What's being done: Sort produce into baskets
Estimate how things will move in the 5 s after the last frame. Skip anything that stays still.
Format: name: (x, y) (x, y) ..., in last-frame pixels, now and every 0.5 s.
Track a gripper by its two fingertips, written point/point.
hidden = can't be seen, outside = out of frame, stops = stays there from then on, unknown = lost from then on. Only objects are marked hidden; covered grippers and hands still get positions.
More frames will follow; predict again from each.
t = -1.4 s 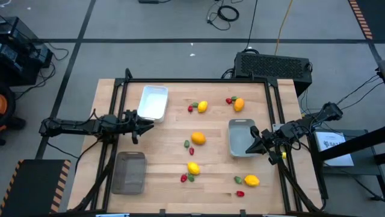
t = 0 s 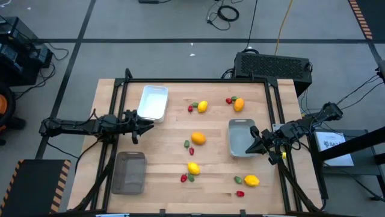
robot's left gripper: (154, 123)/(154, 126) (154, 123)/(154, 126) (154, 123)/(154, 126) (154, 121)/(154, 125) (150, 111)/(150, 114) (157, 121)/(155, 125) (189, 136)/(188, 141) (204, 137)/(202, 148) (205, 133)/(204, 143) (203, 134)/(201, 145) (201, 134)/(199, 145)
robot's right gripper: (245, 153)/(245, 153) (245, 153)/(245, 153) (245, 152)/(245, 152) (243, 141)/(243, 141) (241, 135)/(241, 135) (216, 158)/(216, 158) (214, 163)/(214, 163) (219, 158)/(219, 158) stops

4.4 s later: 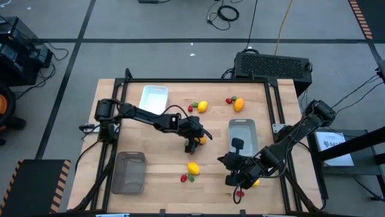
orange fruit: (199, 139) (197, 138) (195, 138) (193, 138) (194, 138) (195, 138) (194, 137) (194, 136) (182, 125) (156, 99) (153, 105)
robot's left gripper: (204, 134)/(202, 144) (201, 134)/(199, 145) (205, 130)/(204, 141) (204, 130)/(203, 140) (202, 131)/(200, 142) (200, 133)/(198, 143) (195, 132)/(193, 142) (195, 132)/(193, 142) (182, 120)/(181, 130) (151, 97)/(156, 104) (150, 96)/(156, 105)

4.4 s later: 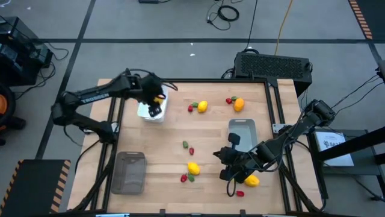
orange fruit: (156, 98) (153, 103) (150, 109) (149, 112) stops
yellow lemon: (193, 168) (193, 168) (193, 168) (193, 168) (193, 168) (193, 168) (193, 169) (193, 169) (193, 169) (192, 166) (183, 149)
robot's left gripper: (155, 98)/(159, 106) (149, 96)/(155, 105) (157, 96)/(163, 106) (182, 135)/(178, 149) (194, 172)/(186, 186) (199, 164)/(191, 177) (197, 163)/(190, 175) (197, 162)/(190, 175) (196, 162)/(191, 173) (196, 164)/(191, 172) (185, 140)/(183, 149)

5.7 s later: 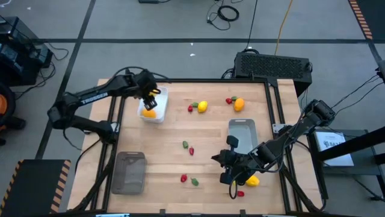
yellow lemon: (152, 92) (151, 99) (149, 104) stops
plump yellow lemon: (251, 180) (251, 180) (251, 180) hidden hidden hidden hidden hidden hidden hidden (214, 178)
robot's left gripper: (148, 90)/(152, 97) (149, 88)/(155, 97) (158, 95)/(162, 104) (186, 128)/(184, 139) (190, 161)/(185, 175) (195, 163)/(191, 177) (195, 163)/(190, 176) (195, 161)/(191, 174) (195, 161)/(191, 174) (195, 161)/(191, 174) (201, 169)/(197, 183)
robot's right gripper: (212, 158)/(212, 158) (212, 157)/(212, 157) (212, 157)/(212, 157) (215, 169)/(215, 169) (240, 190)/(240, 190) (252, 186)/(253, 185) (251, 188)/(254, 178) (251, 188)/(255, 175) (249, 188)/(253, 177) (245, 189)/(249, 180) (208, 184)/(210, 173)

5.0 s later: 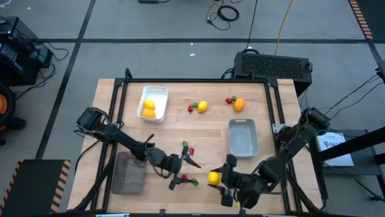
plump yellow lemon: (214, 178) (206, 193) (200, 192) (199, 191) (198, 190) (199, 187) (203, 177) (201, 144) (185, 110) (176, 105) (167, 100)
robot's left gripper: (201, 169)/(197, 183) (203, 182)/(192, 191) (204, 184)/(192, 192) (202, 189)/(188, 197) (203, 188)/(189, 197) (203, 189)/(193, 194) (206, 179)/(197, 183) (207, 141)/(206, 147) (168, 101)/(170, 109) (151, 93)/(154, 100) (149, 89)/(154, 99)
robot's right gripper: (208, 184)/(210, 173) (201, 201)/(199, 188) (196, 200)/(192, 187) (195, 199)/(191, 186) (194, 197)/(191, 184) (195, 197)/(191, 182) (202, 193)/(198, 175) (210, 176)/(212, 161) (212, 172)/(215, 158) stops

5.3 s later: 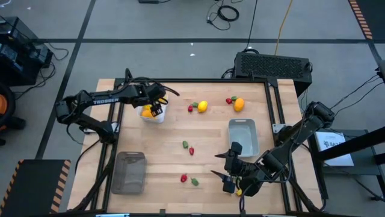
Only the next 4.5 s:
yellow lemon: (203, 107) (203, 107) (203, 107) (204, 107) (204, 107) (201, 104) (170, 95) (153, 94) stops
robot's left gripper: (153, 93)/(158, 104) (183, 99)/(189, 107) (198, 100)/(205, 107) (199, 102)/(207, 109) (201, 103)/(207, 110) (201, 102)/(206, 108) (168, 88)/(174, 96) (148, 91)/(154, 98) (146, 88)/(153, 95) (152, 89)/(160, 99)

